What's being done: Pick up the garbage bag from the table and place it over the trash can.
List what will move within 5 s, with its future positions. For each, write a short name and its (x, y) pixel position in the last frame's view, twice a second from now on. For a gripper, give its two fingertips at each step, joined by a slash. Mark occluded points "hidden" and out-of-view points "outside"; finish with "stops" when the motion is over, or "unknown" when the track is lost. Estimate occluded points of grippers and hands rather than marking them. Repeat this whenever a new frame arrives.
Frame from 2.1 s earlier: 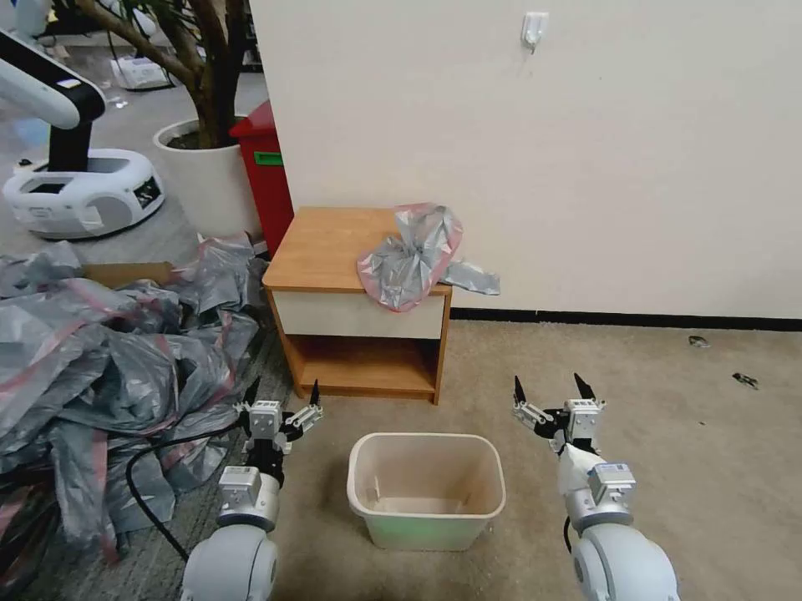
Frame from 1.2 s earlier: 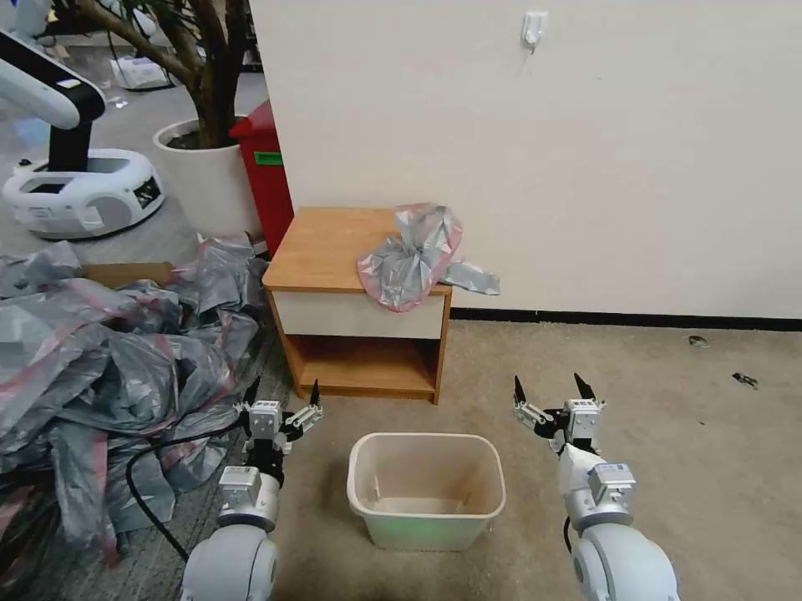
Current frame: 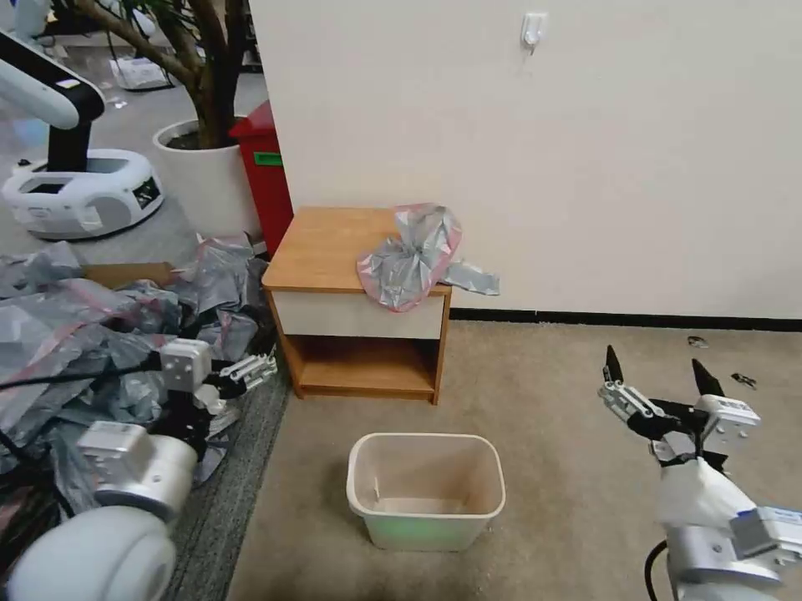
gray garbage bag with pink drawstring: (420, 258) (420, 258) (420, 258) (420, 258) (420, 257) (415, 264) (397, 310) (394, 371) (392, 433) (388, 460) (388, 462)
robot's left gripper: (204, 321)/(276, 328) (200, 335)/(272, 341) (200, 340)/(271, 341) (193, 345)/(265, 346) (193, 344)/(265, 344) (193, 342)/(265, 342) (192, 331)/(266, 334) (200, 318)/(274, 323) (202, 314)/(275, 319) (206, 315)/(278, 321) (215, 323)/(285, 330)
robot's right gripper: (695, 363)/(612, 349) (606, 379)/(544, 363) (539, 328)/(519, 294) (491, 309)/(483, 272) (481, 288)/(475, 264) (479, 276)/(478, 271) (457, 327)/(457, 327) (461, 426)/(461, 426) (455, 459)/(455, 459) (480, 475)/(465, 459) (515, 456)/(479, 422)

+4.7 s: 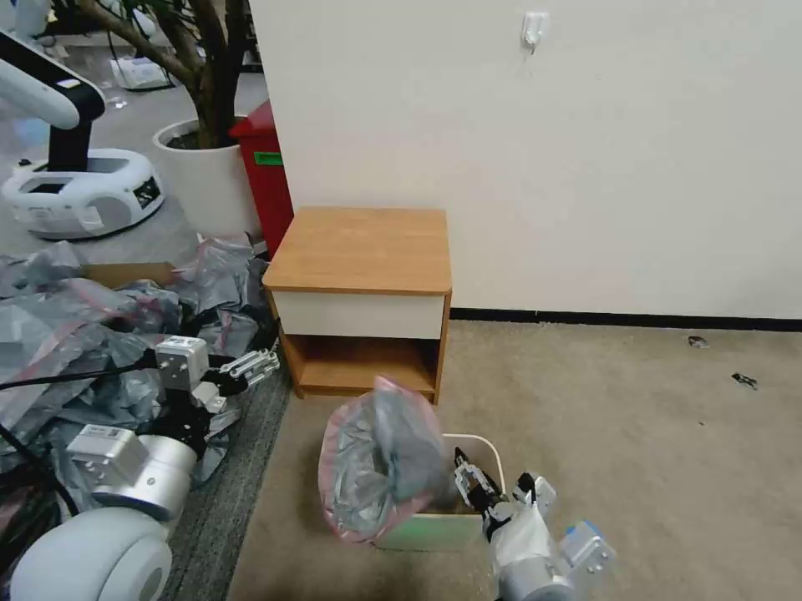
gray garbage bag with pink drawstring: (386, 462) (390, 462) (394, 462) (397, 462) (399, 461) (401, 460) (401, 457) (402, 448) (406, 430) (409, 412) (413, 402)
cream plastic trash can: (426, 491) (426, 491) (426, 491) (426, 491) (426, 491) (426, 491) (428, 488) (432, 478) (440, 459) (448, 440) (447, 436)
robot's left gripper: (207, 315)/(279, 322) (232, 335)/(300, 344) (325, 415)/(383, 428) (325, 438)/(376, 449) (337, 448)/(374, 456) (342, 457)/(376, 465) (354, 460)/(366, 462) (359, 431)/(363, 431) (371, 405)/(375, 405) stops
robot's right gripper: (482, 476)/(458, 453) (534, 433)/(494, 405) (545, 400)/(498, 390) (553, 394)/(504, 386) (553, 399)/(504, 390) (555, 404)/(506, 394) (552, 403)/(503, 393) (494, 438)/(443, 439) (469, 421)/(419, 421) (460, 407)/(433, 407) (463, 393)/(463, 393)

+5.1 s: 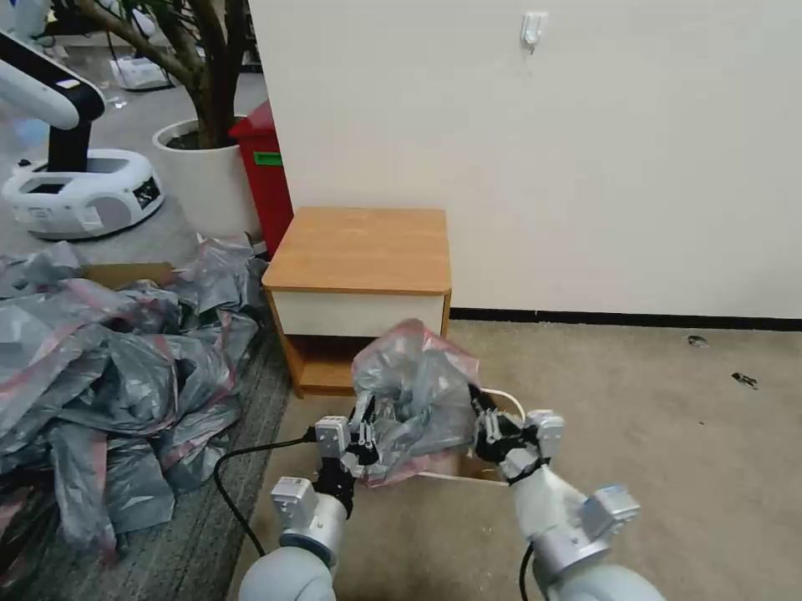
gray garbage bag with pink drawstring: (414, 401) (441, 398) (443, 403) (435, 392) (428, 384) (428, 381) (432, 383) (438, 386) (445, 390) stops
cream plastic trash can: (446, 436) (442, 429) (441, 424) (435, 410) (427, 399) (425, 397) (429, 399) (434, 402) (441, 406) stops
robot's left gripper: (370, 400)/(374, 400) (366, 400)/(370, 400) (367, 401)/(371, 400) (356, 388)/(359, 388) (346, 373)/(349, 373) (348, 368)/(352, 367) (353, 375)/(357, 375) (357, 382)/(361, 381) (366, 383)/(369, 382) (363, 380)/(366, 378) (369, 375)/(372, 373)
robot's right gripper: (469, 387)/(469, 387) (538, 375)/(538, 375) (540, 414)/(540, 414) (529, 410)/(527, 409) (528, 356)/(499, 352) (524, 350)/(480, 350) (509, 348)/(491, 345) (506, 342)/(506, 342) (539, 362)/(539, 362) (533, 388)/(533, 388) (529, 382)/(529, 381)

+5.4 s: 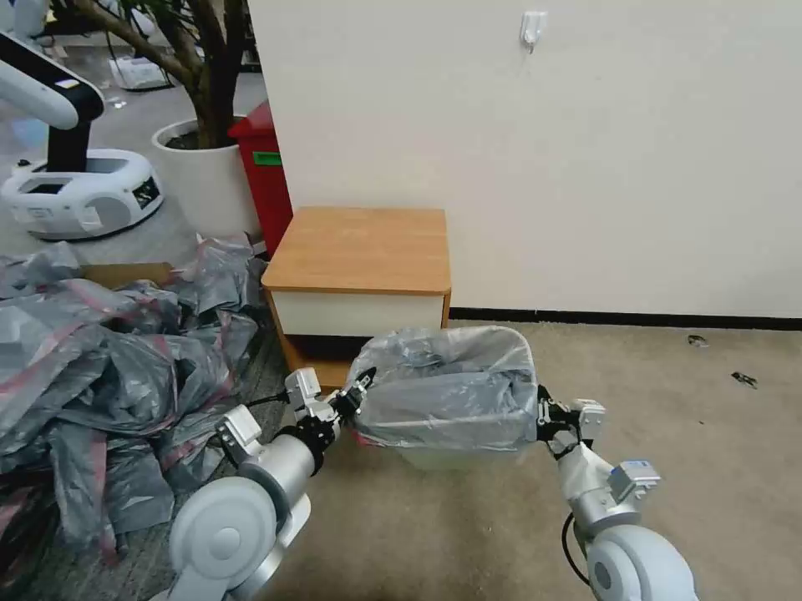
gray garbage bag with pink drawstring: (441, 389) (425, 380) (411, 376) (409, 394) (419, 400) (427, 402) (434, 404) (441, 406) (446, 407) (451, 409) (440, 412)
cream plastic trash can: (442, 398) (425, 386) (410, 380) (409, 395) (419, 400) (427, 402) (434, 404) (441, 406) (446, 407) (451, 409) (440, 412)
robot's left gripper: (373, 375)/(376, 373) (359, 360)/(362, 358) (337, 362)/(340, 360) (341, 364)/(345, 363) (353, 349)/(357, 350) (367, 344)/(371, 345) (375, 346)/(379, 347) (377, 343)/(381, 345) (381, 341)/(385, 343) (388, 344)/(393, 346) (373, 348)/(377, 349)
robot's right gripper: (529, 379)/(528, 379) (533, 381)/(529, 381) (560, 362)/(527, 357) (523, 311)/(472, 325) (412, 375)/(400, 391) (408, 380)/(408, 380) (408, 381)/(408, 381) (409, 384)/(409, 384) (407, 385)/(407, 385) (410, 383)/(410, 383) (409, 389)/(409, 389)

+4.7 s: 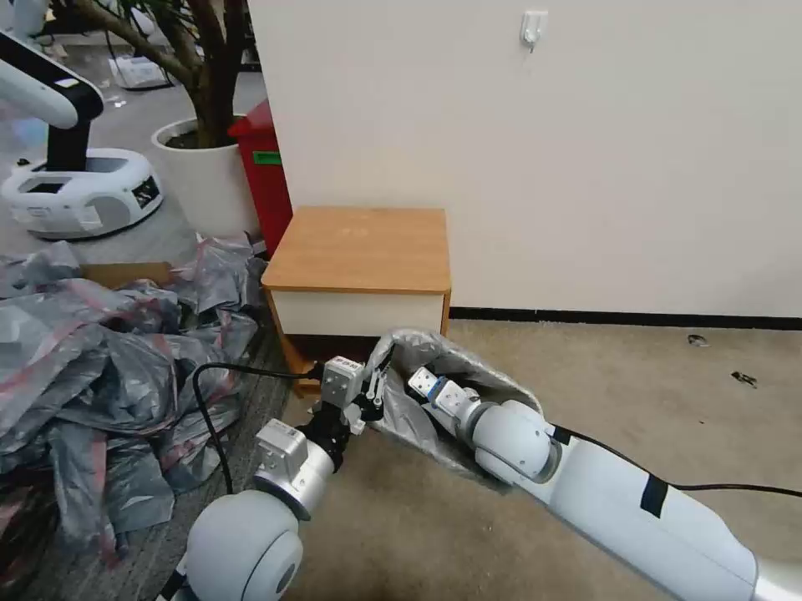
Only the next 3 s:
gray garbage bag with pink drawstring: (452, 409) (432, 413) (419, 461) (429, 483) (419, 477) stops
cream plastic trash can: (452, 409) (432, 414) (419, 466) (427, 486) (419, 481) stops
robot's left gripper: (388, 345)/(392, 346) (372, 362)/(376, 362) (352, 433)/(355, 433) (354, 459)/(363, 458) (327, 444)/(364, 438) (269, 381)/(330, 395) (263, 382)/(325, 398)
robot's right gripper: (410, 383)/(409, 383) (411, 392)/(411, 392) (503, 370)/(502, 371) (601, 415)/(561, 416) (618, 426)/(552, 424) (624, 431)/(555, 425) (627, 438)/(557, 431)

